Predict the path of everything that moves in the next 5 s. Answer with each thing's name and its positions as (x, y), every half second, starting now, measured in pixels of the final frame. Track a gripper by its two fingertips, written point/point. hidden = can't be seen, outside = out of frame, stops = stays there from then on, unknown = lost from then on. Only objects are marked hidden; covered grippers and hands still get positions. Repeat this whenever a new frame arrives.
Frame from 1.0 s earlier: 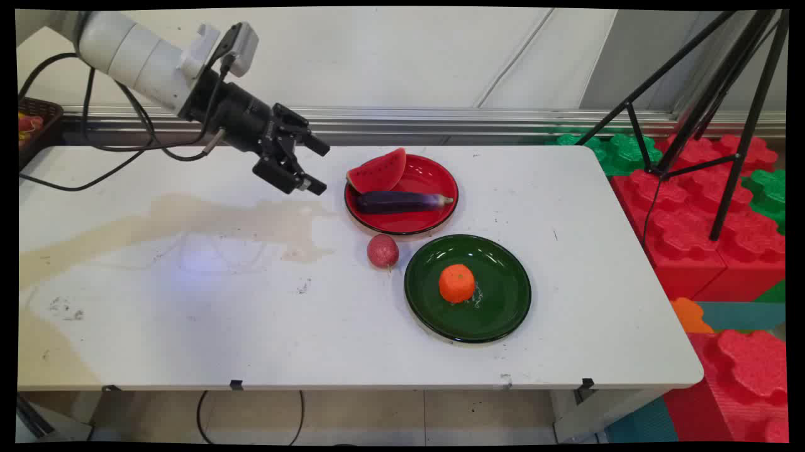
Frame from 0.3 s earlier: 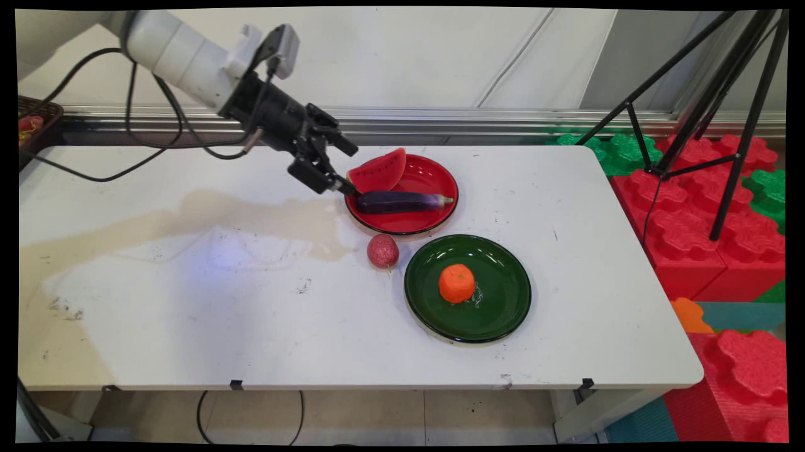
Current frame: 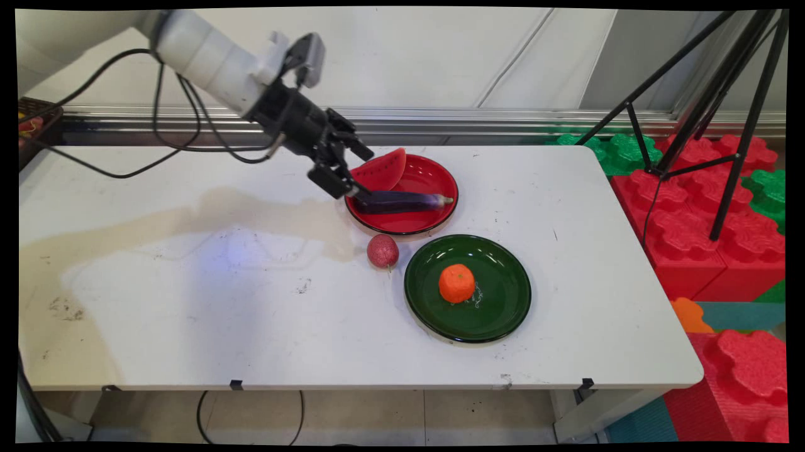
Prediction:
black robot gripper: (367, 196)/(370, 157) (388, 201)/(393, 162) (399, 200)/(405, 163) (403, 201)/(412, 166) (401, 203)/(412, 171) (398, 207)/(409, 176) (396, 211)/(407, 180) (396, 214)/(407, 183) (397, 211)/(404, 190) (398, 210)/(402, 192) (398, 203)/(402, 186)

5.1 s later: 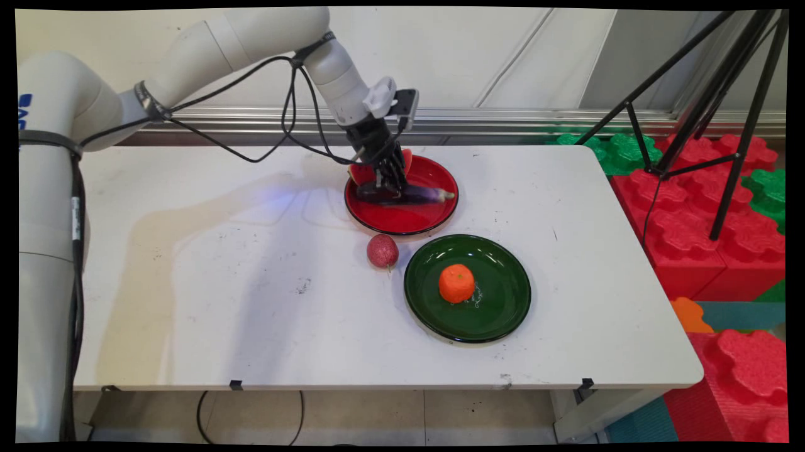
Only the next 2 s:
purple eggplant: (401, 195) (392, 184) (370, 182) (339, 191) (306, 211)
black robot gripper: (398, 201)/(402, 183) (386, 192)/(390, 174) (365, 191)/(368, 172) (335, 200)/(339, 181) (304, 218)/(310, 201)

